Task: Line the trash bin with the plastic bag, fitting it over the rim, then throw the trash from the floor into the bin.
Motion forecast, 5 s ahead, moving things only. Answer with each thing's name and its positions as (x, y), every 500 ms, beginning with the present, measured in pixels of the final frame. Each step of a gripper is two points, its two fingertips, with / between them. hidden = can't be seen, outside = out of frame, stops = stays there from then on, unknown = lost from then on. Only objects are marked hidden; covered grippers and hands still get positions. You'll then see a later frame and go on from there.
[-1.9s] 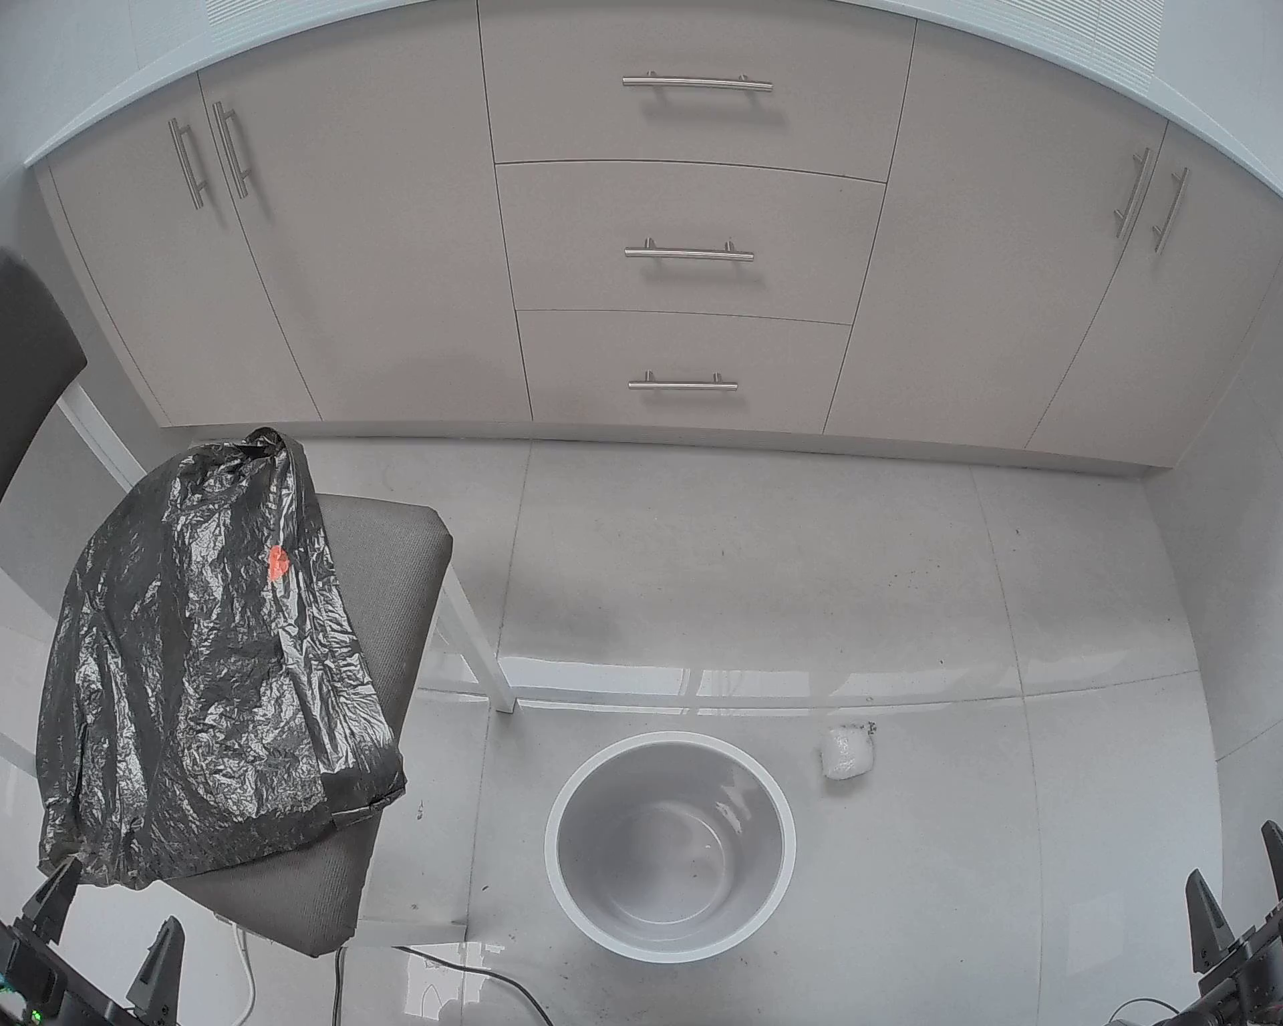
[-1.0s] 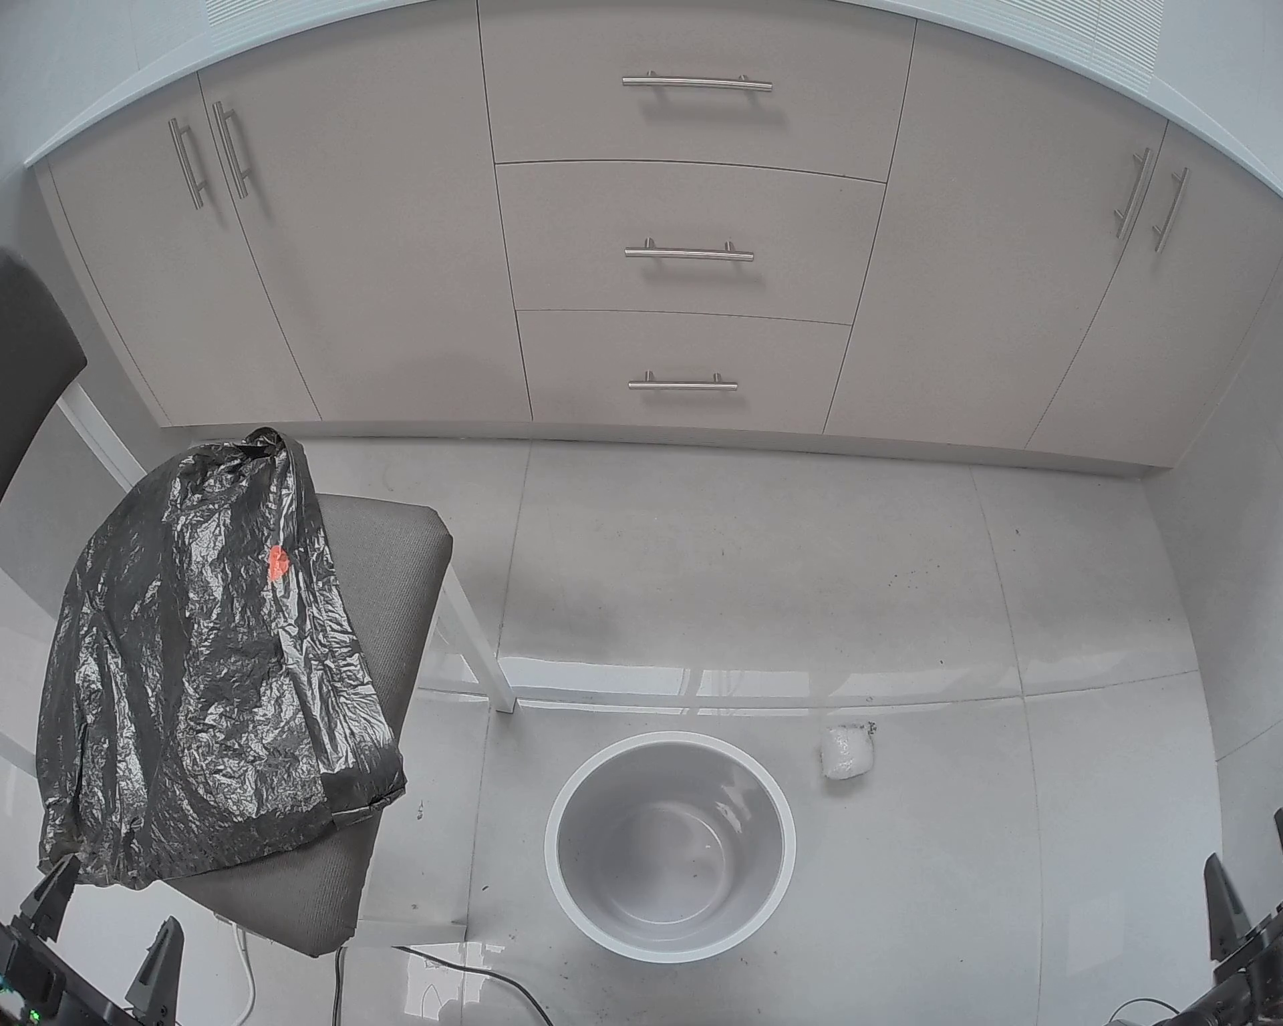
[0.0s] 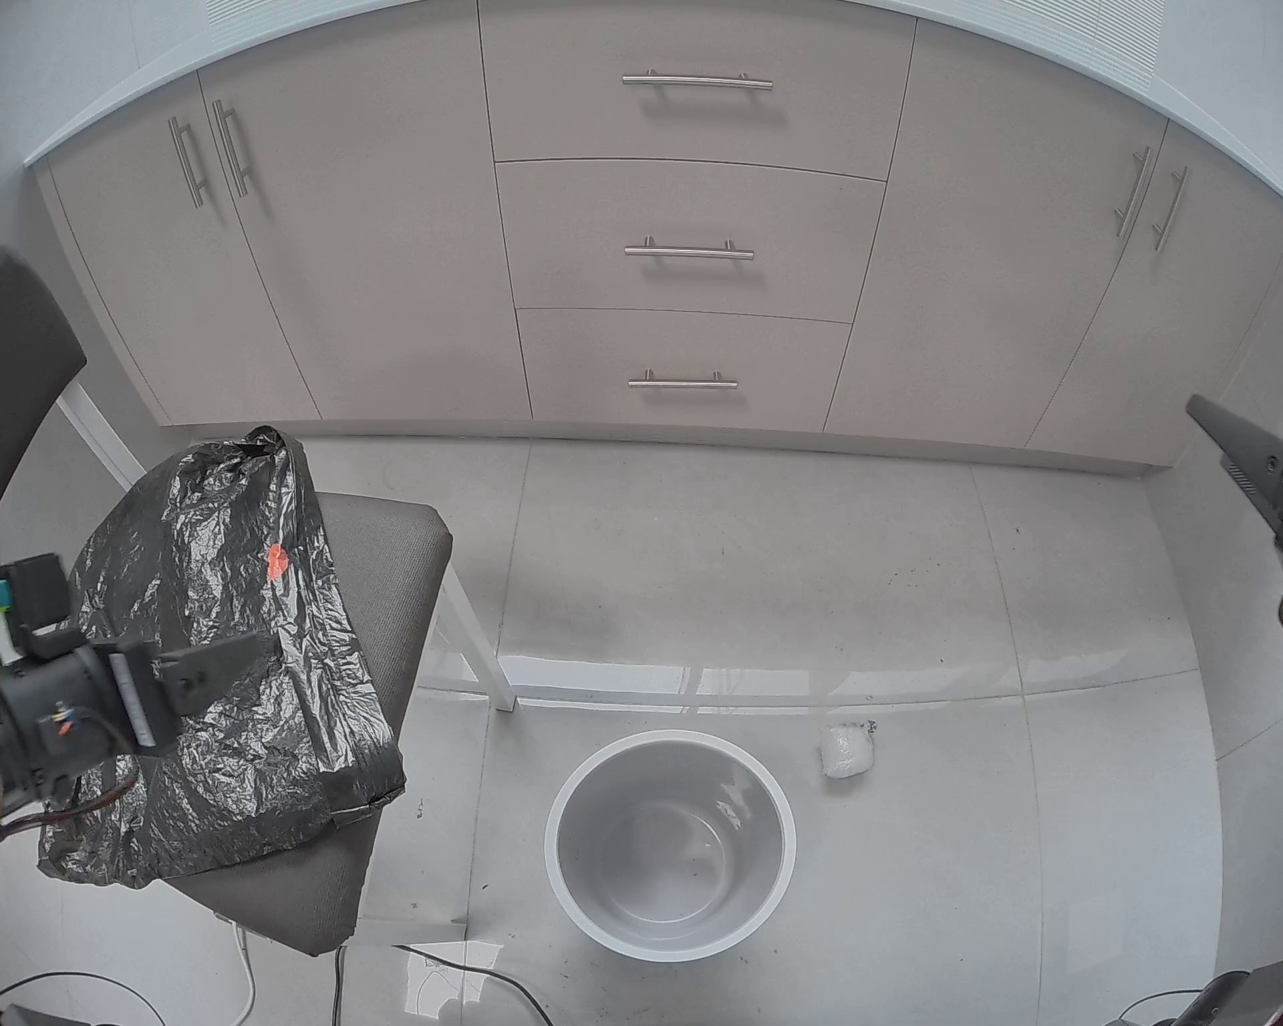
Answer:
black plastic bag: (211, 677) (211, 677) (211, 677) (200, 671) (190, 665) (176, 661) (173, 661) (171, 660) (173, 657) (174, 654) (299, 727)
robot's left gripper: (156, 650)/(254, 644) (294, 674)/(421, 684) (277, 674)/(404, 714) (258, 697)/(381, 744) (204, 692)/(324, 746) (146, 687)/(266, 732) (130, 703)/(247, 746) (144, 712)/(259, 760) (198, 743)/(216, 752) (215, 739)/(221, 741) (403, 719)/(408, 723)
robot's right gripper: (1196, 401)/(1229, 455) (1097, 406)/(1145, 463) (1086, 413)/(1136, 469) (1082, 418)/(1134, 474) (1077, 424)/(1131, 479) (1077, 425)/(1131, 479) (1076, 426)/(1130, 480) (1076, 426)/(1130, 480) (1075, 427)/(1130, 481) (1075, 430)/(1129, 484) (1074, 444)/(1128, 495)

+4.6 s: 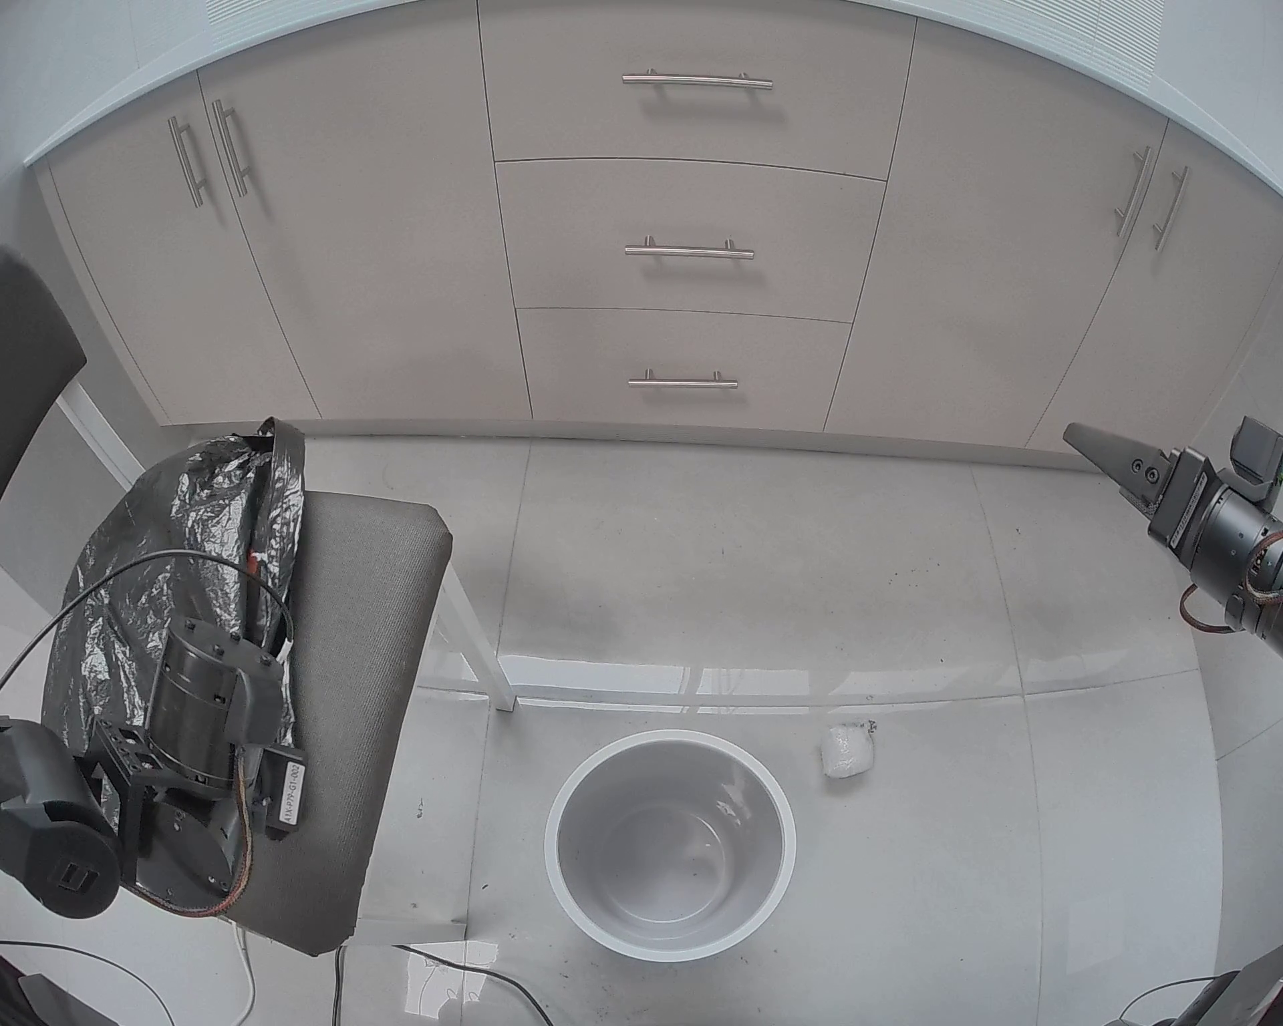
black plastic bag: (174, 653) (331, 745) (487, 838) (502, 893) (525, 913) (561, 882) (545, 872) (511, 866) (509, 867) (503, 865) (515, 854)
robot's left gripper: (239, 729)/(244, 730) (440, 730)/(445, 736) (562, 1006)/(564, 1017) outside outside outside outside stops
robot's right gripper: (1075, 431)/(1129, 484) (1071, 452)/(1125, 501) (1027, 548)/(1059, 564) (849, 747)/(909, 699) (800, 915)/(858, 811) (803, 931)/(850, 850) (755, 880)/(804, 819) (681, 904)/(734, 847) (664, 963)/(708, 902) (628, 954)/(678, 903) (657, 911)/(661, 906)

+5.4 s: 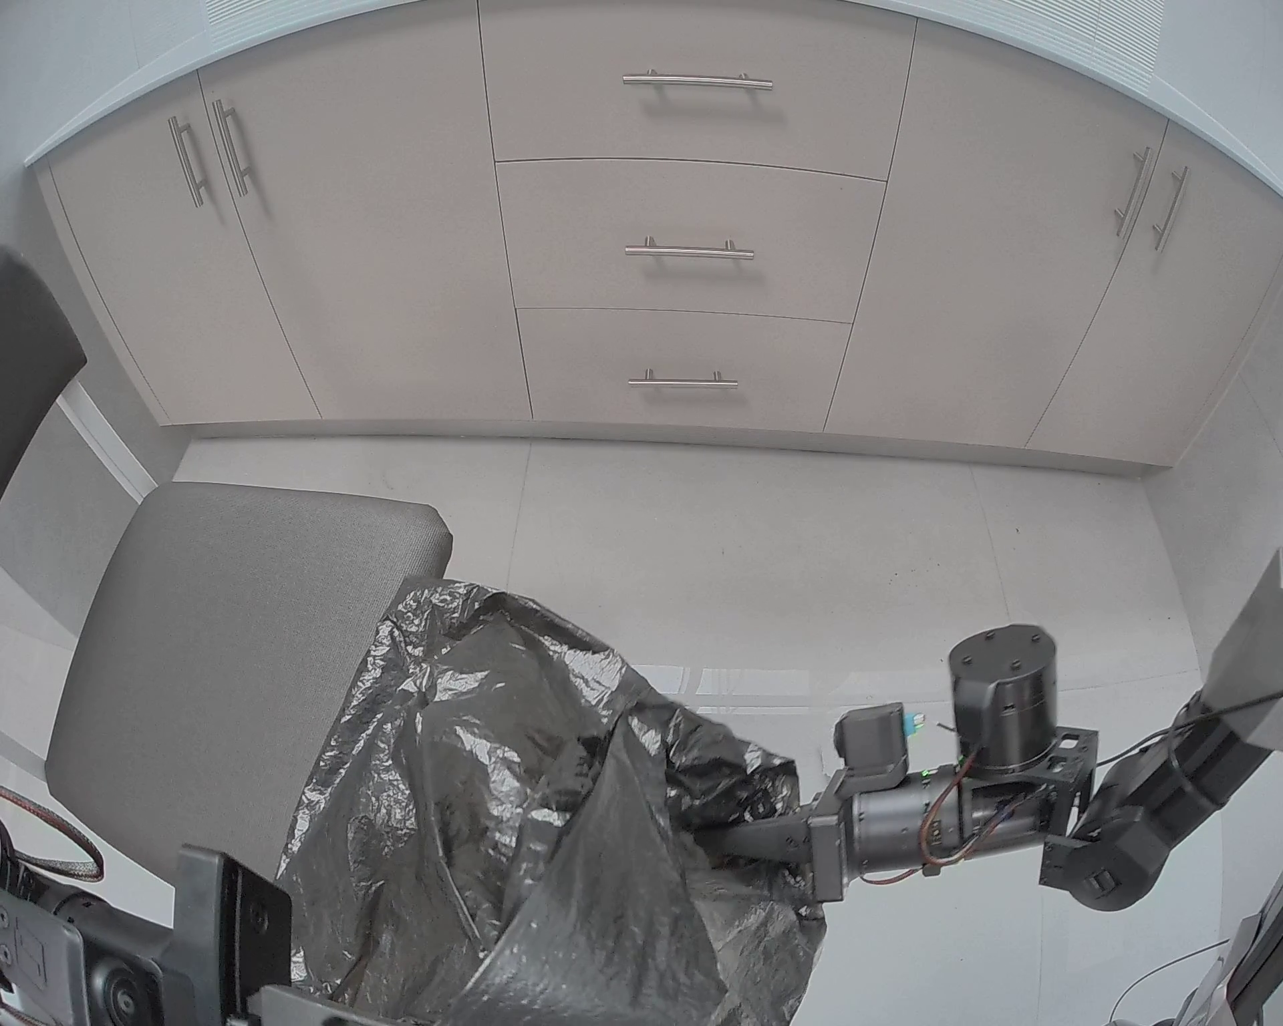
black plastic bag: (547, 826) (730, 782) (750, 777) (729, 792) (675, 814) (664, 823) (657, 828) (649, 833) (645, 838) (641, 822) (643, 835)
robot's left gripper: outside (537, 790)/(541, 798) (570, 717)/(575, 721) (563, 785)/(568, 788) (551, 774)/(555, 776) (530, 778)/(534, 780) (506, 774)/(510, 776) (481, 783)/(485, 786) (489, 789)/(493, 792) (488, 779)/(492, 781) (490, 790)/(494, 792)
robot's right gripper: (700, 837)/(703, 835) (868, 683)/(869, 681) (936, 700)/(935, 697) (809, 792)/(810, 789) (724, 834)/(726, 831) (677, 907)/(680, 904) (653, 960)/(656, 958) (643, 983)/(646, 981) (643, 928)/(646, 926) (643, 891)/(646, 889) (646, 927)/(650, 925)

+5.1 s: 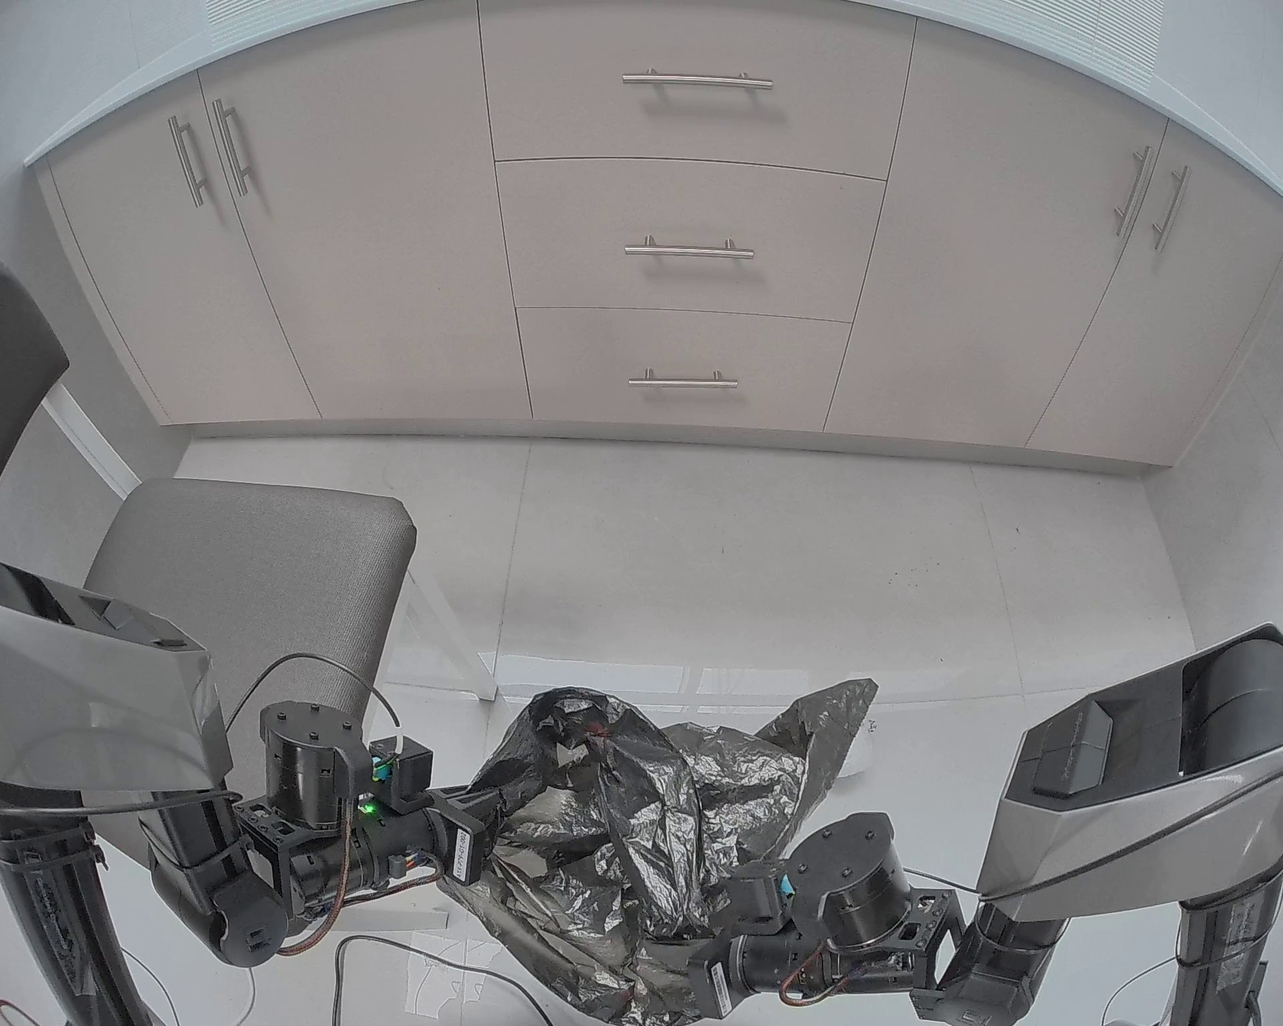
black plastic bag: (644, 840) (648, 853) (650, 863) (655, 868) (655, 866) (654, 864) (654, 864) (654, 864) (652, 864) (645, 868) (632, 871)
robot's left gripper: (490, 791)/(494, 793) (492, 797)/(496, 799) (501, 811)/(506, 813) stops
robot's right gripper: (650, 942)/(653, 940) (690, 962)/(694, 959) (697, 976)/(701, 973) (661, 1004)/(734, 945) (677, 932)/(764, 869) (758, 802)/(849, 752) (800, 783)/(885, 734) (820, 777)/(902, 730) (838, 768)/(869, 750) (806, 796)/(810, 794) (743, 823)/(746, 821)

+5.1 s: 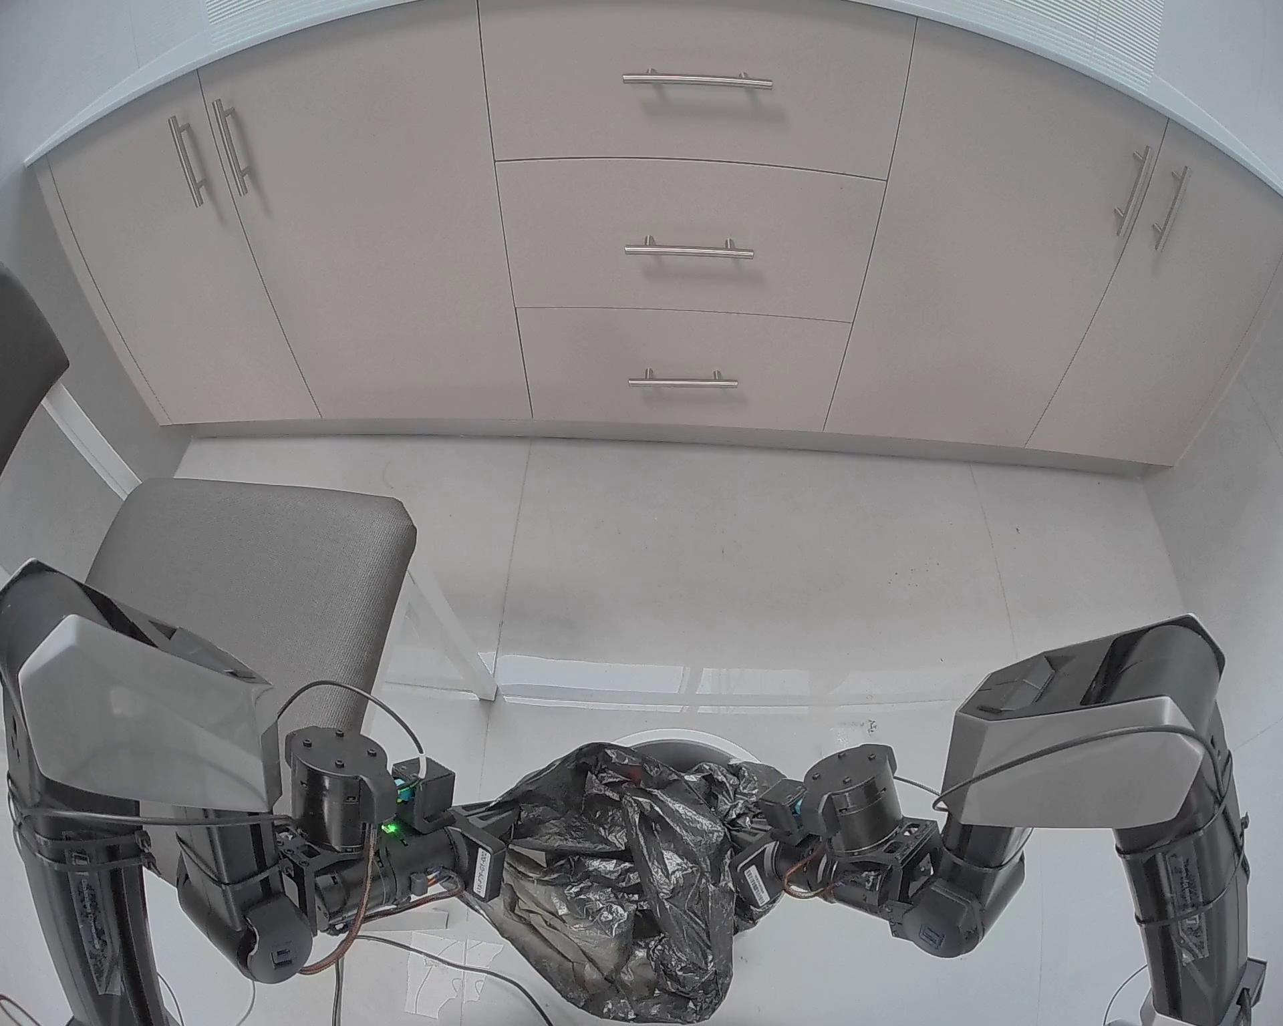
robot's right gripper: (736, 825)/(739, 822) (705, 834)/(709, 832) (702, 832)/(706, 830) (679, 868)/(747, 824) (697, 851)/(778, 798) (651, 903)/(730, 838) (651, 905)/(723, 848) (683, 868)/(686, 866) (747, 850)/(750, 847) (817, 860)/(820, 857) (796, 846)/(799, 843)

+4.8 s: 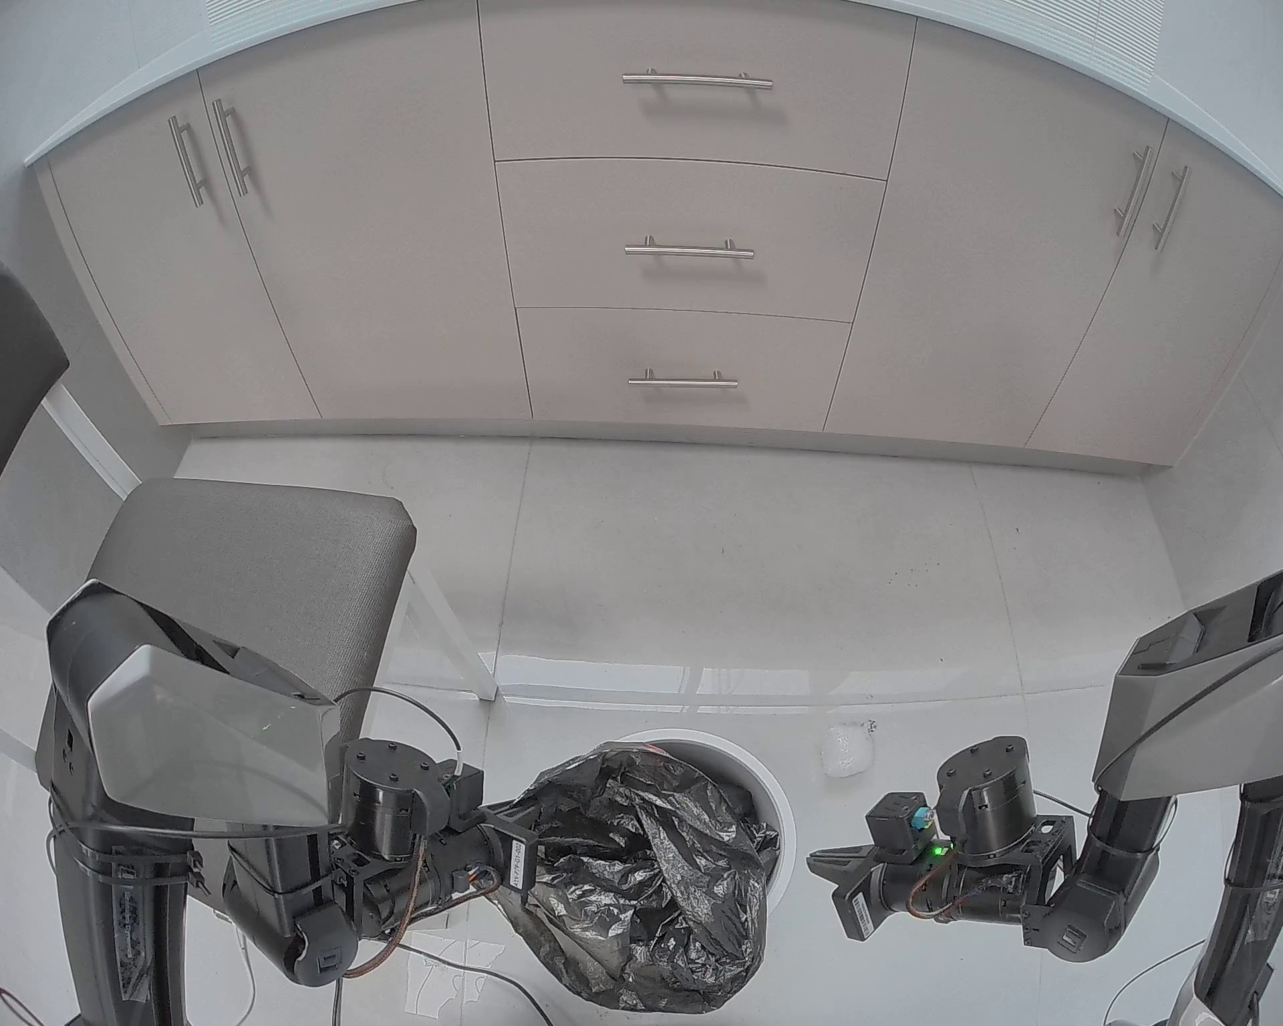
black plastic bag: (639, 874) (639, 874) (639, 874) (639, 874) (638, 874) (657, 859) (663, 853) stops
robot's left gripper: (530, 806)/(534, 807) (531, 806)/(535, 807) (531, 805)/(535, 807) (531, 805)/(535, 806) (532, 803)/(536, 804) (548, 798)/(552, 800) (549, 791)/(553, 792) (558, 782)/(562, 783) stops
robot's right gripper: (815, 858)/(818, 855) (769, 873)/(794, 850) (714, 872)/(787, 810) (691, 864)/(758, 810) (722, 839)/(725, 837) (755, 800)/(758, 797) (772, 773)/(775, 771) (779, 775)/(782, 772) (790, 755)/(793, 752) (788, 754)/(792, 752) (754, 765)/(813, 724)

